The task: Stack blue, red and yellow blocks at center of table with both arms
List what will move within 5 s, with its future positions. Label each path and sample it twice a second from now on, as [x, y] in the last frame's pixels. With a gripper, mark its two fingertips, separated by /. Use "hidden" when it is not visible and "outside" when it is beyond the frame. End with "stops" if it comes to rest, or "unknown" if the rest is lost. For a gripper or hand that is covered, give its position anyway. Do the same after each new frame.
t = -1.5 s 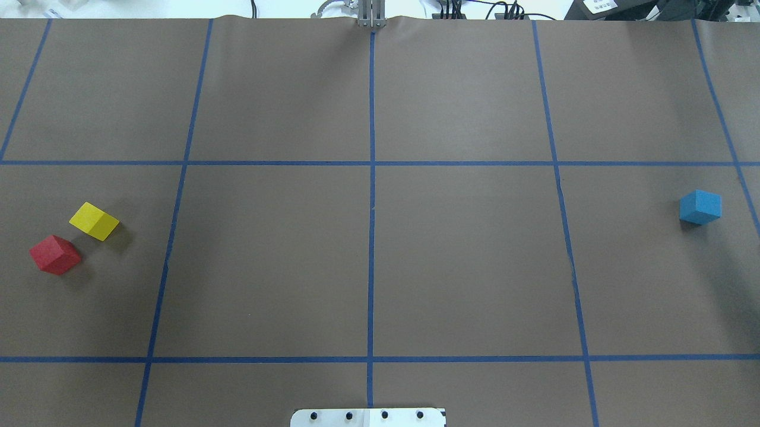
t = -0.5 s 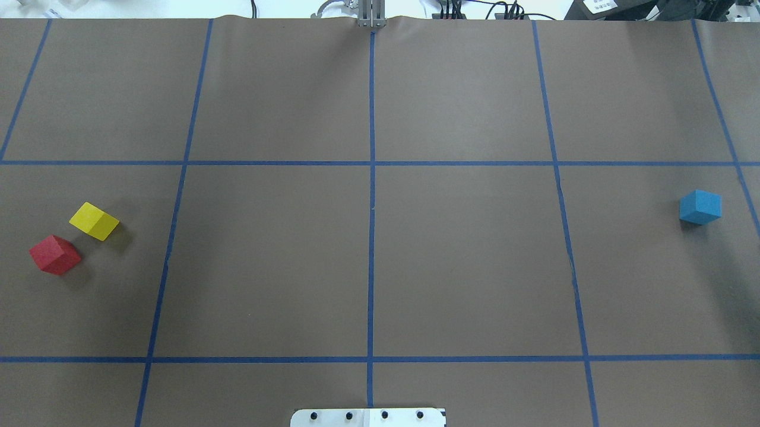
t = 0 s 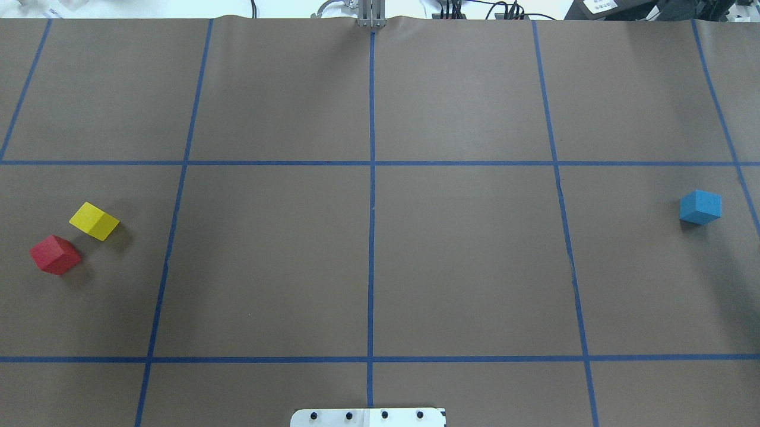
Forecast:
blue block: [701, 208] [701, 208] [701, 208] [701, 208] [701, 208] [701, 208] [701, 208] [700, 208] [700, 209] [638, 193] [535, 174]
robot's right gripper: outside outside outside outside outside [735, 195]/outside [691, 195]/[734, 197] [682, 196]/[725, 200] [686, 200]/[721, 205] [671, 189]/[694, 194] [555, 165]/[577, 173]

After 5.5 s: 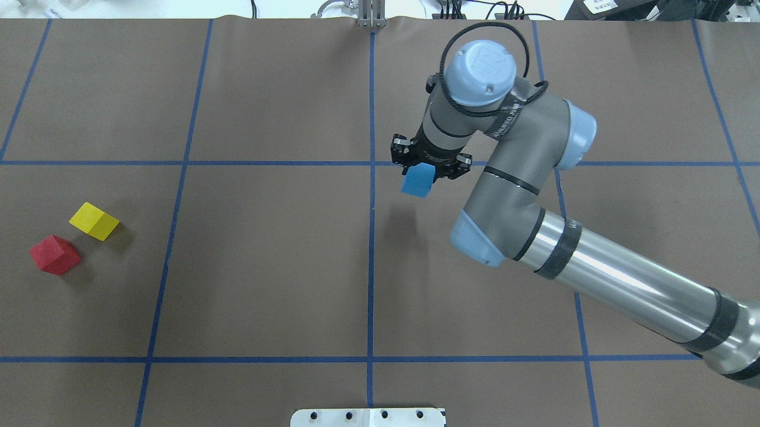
blue block: [418, 179] [390, 194] [373, 205] stops
robot's right gripper: [436, 167]/[460, 174] [368, 188]/[393, 193] [361, 197]/[386, 201] [363, 203]/[387, 205] [364, 204]/[389, 205] [366, 204]/[390, 205] [364, 204]/[388, 204] [362, 206]/[386, 207] [362, 206]/[386, 206] [357, 205]/[391, 205] [347, 198]/[390, 199]

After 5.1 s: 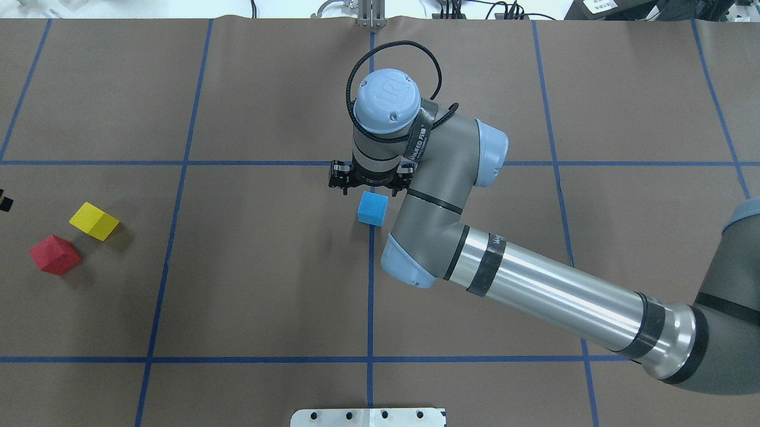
red block: [56, 255] [56, 255] [56, 255] [56, 255] [56, 255] [57, 255] [67, 253] [181, 236] [313, 208] [356, 198] [369, 198]
robot's left gripper: outside/[11, 209] [2, 229]/[31, 254] [20, 239]/[46, 268] [39, 240]/[64, 269] [45, 238]/[70, 266] [54, 246]/[68, 262] [59, 246]/[80, 256] [183, 239]/[210, 240] [306, 204]/[334, 202] [351, 195]/[378, 195] [359, 194]/[386, 197]
robot's right gripper: [345, 195]/[389, 196] [374, 188]/[418, 190] [404, 190]/[447, 191] [415, 192]/[458, 193] [419, 194]/[462, 195] [419, 194]/[462, 195] [420, 194]/[463, 195] [458, 188]/[499, 188] [570, 170]/[610, 169] [617, 173]/[657, 174] [619, 173]/[660, 174]

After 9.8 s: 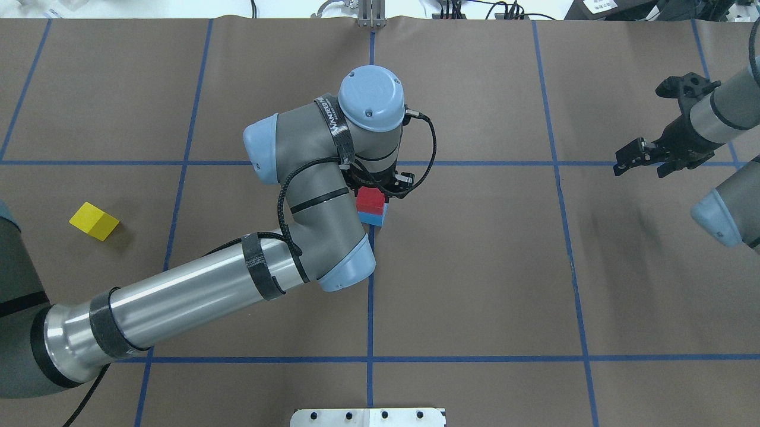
robot's left gripper: [362, 195]/[388, 200] [362, 195]/[388, 200] [363, 195]/[388, 200] [363, 195]/[388, 201] [361, 195]/[391, 201] [347, 191]/[393, 201] [245, 197]/[291, 213] [113, 175]/[155, 195] [71, 185]/[106, 205] [66, 195]/[102, 213] [69, 195]/[105, 212]

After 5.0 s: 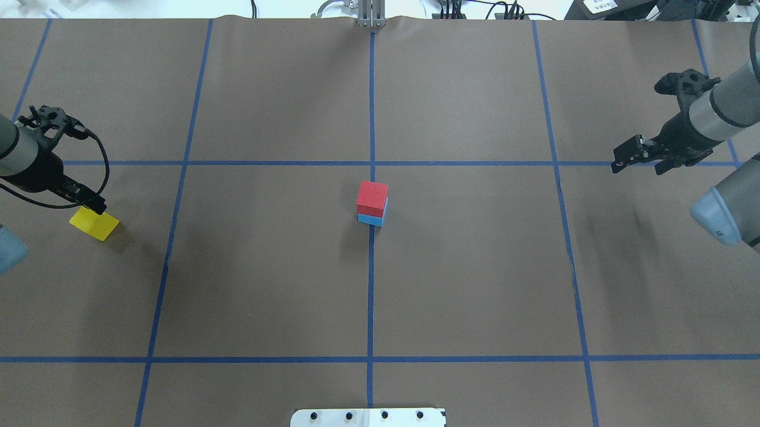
yellow block: [94, 221] [94, 221] [94, 221] [94, 221] [128, 213] [195, 196] [256, 179] [306, 165] [355, 165] [368, 184] [370, 186]
robot's left gripper: [69, 195]/[105, 212] [78, 202]/[113, 220] [83, 211]/[116, 228] [86, 215]/[114, 230] [92, 219]/[111, 229] [139, 193]/[161, 202] [261, 172]/[288, 177] [328, 161]/[355, 166] [352, 166]/[379, 173] [358, 183]/[385, 190] [361, 185]/[388, 191]

